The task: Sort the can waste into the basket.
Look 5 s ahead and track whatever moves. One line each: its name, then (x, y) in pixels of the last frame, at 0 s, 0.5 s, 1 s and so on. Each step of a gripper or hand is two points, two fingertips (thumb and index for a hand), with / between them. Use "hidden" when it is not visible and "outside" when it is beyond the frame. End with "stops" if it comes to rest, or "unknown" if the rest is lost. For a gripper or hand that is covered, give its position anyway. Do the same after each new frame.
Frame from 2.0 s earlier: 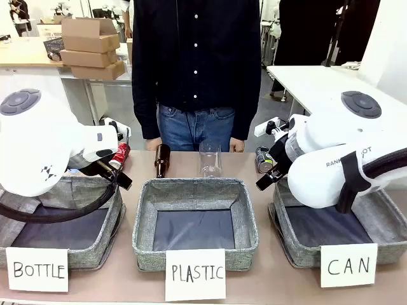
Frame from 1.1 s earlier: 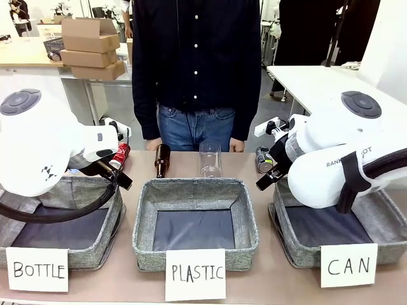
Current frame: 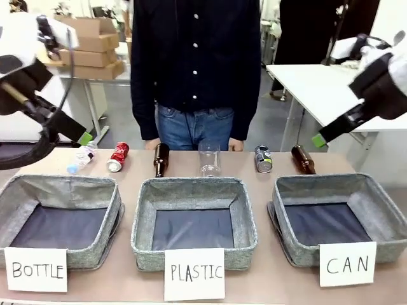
brown glass bottle: (162, 161) (162, 161) (162, 161) (167, 148) (176, 97) (178, 18) (75, 162) (67, 215) (69, 227) (75, 228) (75, 228)
hand on the left: (159, 152)/(154, 156) (162, 150)/(157, 155) (168, 149)/(159, 154) (177, 143)/(161, 150) (181, 97)/(168, 104) (178, 18)/(174, 17) (95, 154)/(65, 162) (82, 196)/(54, 208) (111, 181)/(93, 190) (151, 152)/(146, 157) (149, 152)/(144, 157)
robot's left gripper: (88, 141)/(58, 120) (98, 127)/(81, 120) (21, 70)/(37, 99) (14, 69)/(28, 102) (5, 63)/(22, 98) stops
robot's right gripper: (343, 129)/(317, 142) (323, 139)/(309, 137) (356, 126)/(376, 93) (358, 127)/(379, 91) (349, 128)/(364, 94) (295, 120)/(275, 105) (294, 132)/(270, 122) (285, 143)/(259, 138) (272, 153)/(247, 152) (279, 156)/(255, 156) (281, 160)/(257, 160)

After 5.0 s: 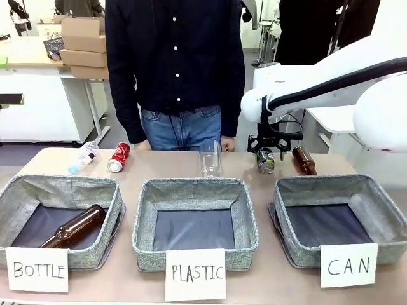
large clear plastic bottle: (211, 162) (211, 162) (213, 160) (199, 39) (193, 17) (193, 111) (194, 225) stops
black and silver can: (265, 160) (266, 161) (266, 160) (266, 157) (310, 144) (340, 160) (362, 184) (355, 199) (348, 215) (347, 218) (347, 218)
hand on the left: (149, 152)/(144, 157) (162, 152)/(156, 157) (163, 152)/(157, 157) (161, 152)/(155, 157) (159, 152)/(153, 157) (155, 152)/(150, 157) (150, 151)/(146, 156) (147, 152)/(142, 157) (144, 152)/(139, 157) (146, 152)/(141, 157) (158, 152)/(152, 157)
hand on the right: (223, 150)/(228, 154) (198, 114)/(196, 126) (198, 145)/(214, 154) (188, 33)/(203, 37) (183, 11)/(202, 10) (184, 94)/(199, 104) (186, 196)/(194, 219) (203, 176)/(209, 190) (220, 155)/(225, 160) (219, 151)/(224, 154) (225, 150)/(230, 153)
robot's right gripper: (281, 160)/(257, 160) (273, 165)/(260, 165) (270, 165)/(260, 165) (270, 165)/(260, 165) (304, 144)/(293, 145) (364, 183)/(356, 186) (364, 188)/(354, 194) (364, 185)/(352, 193) (365, 183)/(350, 192) (341, 158)/(340, 148) (345, 129)/(364, 93)

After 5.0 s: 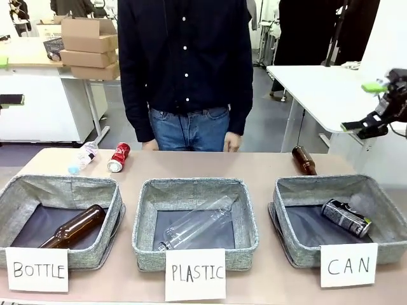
brown glass bottle: (305, 162) (305, 162) (244, 127) (197, 80) (195, 27) (192, 6) (163, 4) (95, 96) (46, 222) (46, 225) (46, 225)
hand on the left: (158, 152)/(152, 157) (161, 152)/(155, 157) (161, 152)/(155, 157) (164, 121)/(160, 129) (174, 45)/(174, 61) (185, 6)/(188, 15) (165, 1)/(163, 1) (104, 90)/(81, 88) (67, 183)/(44, 184) (94, 133)/(77, 137) (118, 142)/(107, 146)
hand on the right: (225, 150)/(230, 153) (283, 159)/(302, 160) (238, 123)/(249, 121) (198, 73)/(197, 73) (203, 22)/(191, 29) (204, 4)/(201, 11) (221, 92)/(225, 96) (228, 148)/(231, 152) (224, 147)/(227, 152) (221, 149)/(225, 153) (219, 150)/(224, 154)
robot's left gripper: (6, 64)/(23, 98) (6, 64)/(24, 98) (6, 64)/(24, 98) (6, 64)/(24, 98) (18, 72)/(29, 103) outside/(8, 84) outside outside outside outside outside

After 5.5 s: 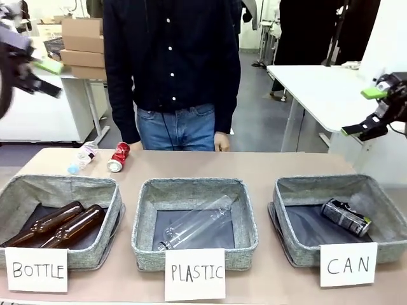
small water bottle with blue cap: (84, 157) (84, 157) (84, 157) (84, 157) (84, 157) (84, 157) (84, 157) (84, 157) (84, 157) (96, 140) (115, 112)
hand on the left: (142, 151)/(136, 156) (146, 152)/(140, 156) (152, 152)/(146, 156) (159, 151)/(154, 156) (158, 151)/(152, 156) (156, 151)/(150, 156) (154, 150)/(148, 155) (153, 149)/(147, 154) (150, 148)/(144, 151) (154, 134)/(144, 134) (161, 109)/(148, 108)
hand on the right: (217, 150)/(222, 154) (217, 150)/(222, 154) (220, 151)/(225, 155) (228, 151)/(233, 155) (224, 151)/(229, 155) stops
robot's left gripper: (66, 76)/(64, 95) (98, 137)/(81, 139) (102, 137)/(82, 141) (126, 149)/(102, 153) (132, 156)/(109, 158) (129, 161)/(111, 163) (122, 165)/(117, 165) (124, 164)/(115, 165) (123, 161)/(115, 162) (103, 171)/(97, 169) (96, 179)/(91, 176)

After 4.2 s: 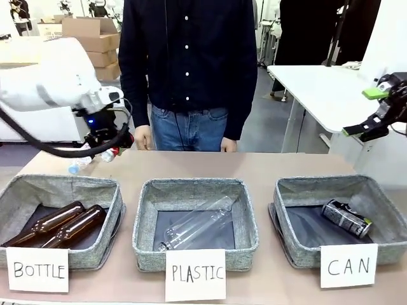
black and silver can: (347, 218) (347, 218) (347, 218) (347, 218) (347, 218) (347, 218) (347, 218) (347, 218) (350, 217) (352, 218) (355, 219)
red soda can: (117, 147) (121, 152) (125, 157) (128, 163) (132, 168) (209, 179) (287, 185) (333, 186) (322, 221) (321, 226) (319, 230)
small water bottle with blue cap: (84, 157) (103, 129) (123, 101) (142, 73) (161, 45) (170, 34) (170, 33) (169, 32) (167, 29) stops
hand on the left: (149, 148)/(142, 150) (157, 124)/(146, 124) (164, 100)/(150, 98) (171, 76)/(154, 72) (178, 52)/(157, 45) (180, 40)/(161, 34) (180, 38)/(162, 31) (181, 38)/(161, 27) (179, 36)/(159, 25) stops
robot's left gripper: (121, 159)/(113, 159) (96, 179)/(91, 176) (96, 179)/(91, 176) (96, 179)/(91, 176) (94, 190)/(90, 186) (219, 197)/(215, 190) (299, 215)/(296, 206) (332, 205)/(325, 192) (330, 210)/(322, 192) (330, 213)/(318, 189) (280, 189)/(267, 168)
robot's right gripper: (345, 131)/(363, 96) (346, 131)/(363, 96) (345, 132)/(363, 96) (345, 132)/(363, 96) (345, 132)/(363, 96) (388, 122)/outside outside outside outside outside outside

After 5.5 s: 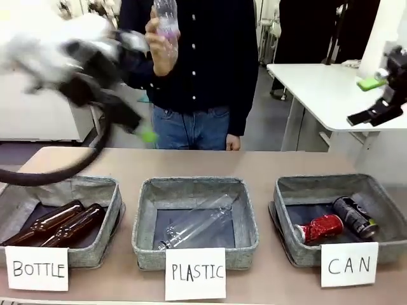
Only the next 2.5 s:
small water bottle with blue cap: (167, 25) (165, 31) (157, 161) (156, 200) (156, 216) (156, 228)
hand on the left: (178, 33)/(158, 22) (177, 40)/(156, 30) (171, 154)/(146, 162) (163, 169)/(143, 178) (154, 159)/(142, 165) (147, 151)/(141, 155)
robot's left gripper: (158, 142)/(142, 132) (13, 101)/(29, 119) (39, 113)/(46, 126) stops
robot's right gripper: (351, 123)/(359, 89) (319, 128)/(322, 94) stops

